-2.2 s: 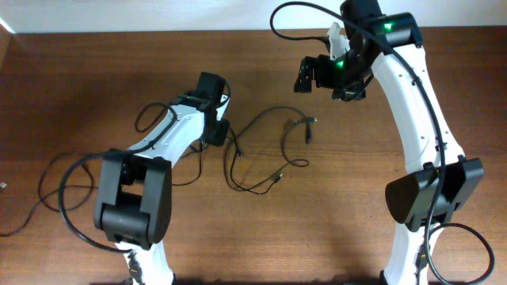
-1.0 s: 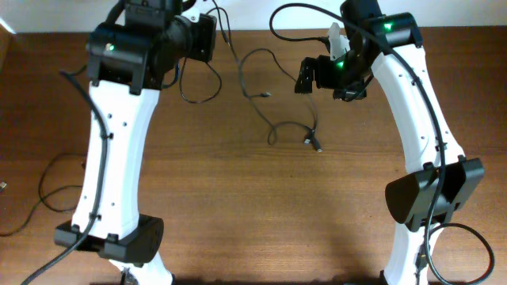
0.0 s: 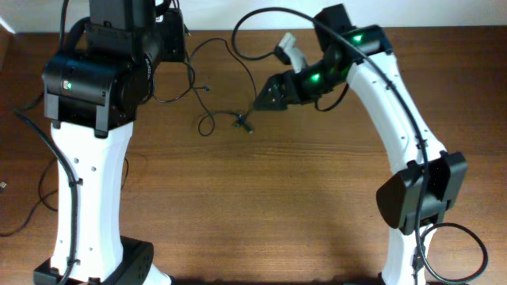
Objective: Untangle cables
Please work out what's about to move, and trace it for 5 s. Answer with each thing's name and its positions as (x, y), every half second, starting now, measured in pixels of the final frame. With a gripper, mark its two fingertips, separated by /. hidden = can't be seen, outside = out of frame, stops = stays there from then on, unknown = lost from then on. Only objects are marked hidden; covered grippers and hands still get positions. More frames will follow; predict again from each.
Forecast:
thin black cable: (174, 79) (172, 80) (169, 82) (161, 75) (145, 75) (52, 78) (38, 112) (41, 119) stops
black cable with thick plugs: (222, 89) (220, 90) (219, 91) (240, 97) (289, 123) (289, 123) (289, 123) (280, 122) (292, 119) (299, 118) (299, 118)
robot's left gripper: (160, 21)/(160, 21) (161, 21)/(161, 21) (161, 21)/(161, 21) (148, 19)/(148, 19) (116, 10)/(116, 10) (24, 32)/(24, 32) (49, 108)/(82, 88) (44, 66)/(85, 42) (166, 64)/(208, 69) (266, 94)/(285, 123) (278, 103)/(294, 129)
robot's right gripper: (255, 106)/(277, 101) (199, 116)/(212, 102) (184, 110)/(194, 99) (261, 98)/(261, 98) (309, 121)/(309, 121) (310, 123)/(311, 123) (310, 123)/(311, 123) (287, 120)/(304, 119) (335, 100)/(369, 107) (341, 101)/(376, 109) (342, 103)/(376, 111)

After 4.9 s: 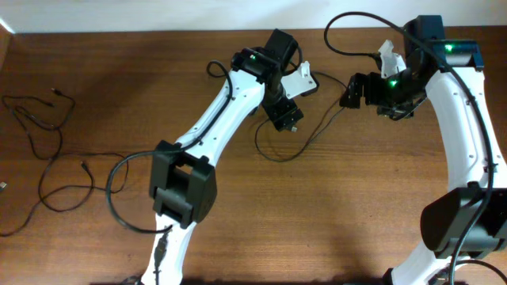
black cable with thick plugs: (299, 118) (299, 120) (299, 121) (296, 122) (238, 80) (172, 63) (125, 82) (114, 91) stops
robot's left gripper: (278, 97)/(295, 124) (279, 110)/(293, 133) (274, 125)/(283, 139) (276, 135)/(278, 138) (258, 63)/(258, 63) (113, 23)/(113, 23) (120, 68)/(129, 64) (103, 86)/(134, 71) (76, 42)/(126, 27) (84, 63)/(134, 48) (84, 63)/(134, 48)
robot's right gripper: (342, 103)/(376, 111) (342, 103)/(376, 111) (344, 104)/(379, 112) (345, 105)/(381, 113) (346, 106)/(381, 113) (346, 106)/(381, 113) (346, 106)/(381, 113) (346, 106)/(381, 113) (349, 106)/(384, 112) (376, 131)/(423, 132) (367, 113)/(412, 112)

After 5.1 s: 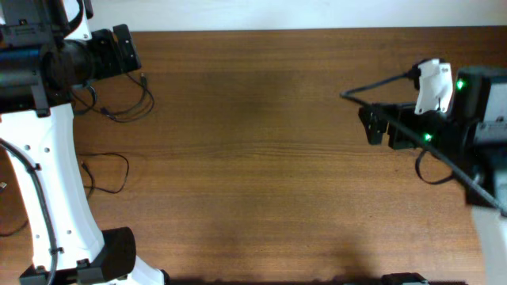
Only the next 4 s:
robot's left gripper: (85, 63)/(134, 49) (85, 63)/(135, 49) (85, 63)/(135, 49) (85, 63)/(135, 49) (87, 70)/(136, 55) (119, 91)/(162, 82) (143, 154)/(182, 153) (137, 180)/(176, 174) (133, 177)/(173, 172)
robot's right gripper: (361, 110)/(405, 106) (352, 166)/(395, 151) (373, 163)/(418, 162) (360, 173)/(401, 171) stops

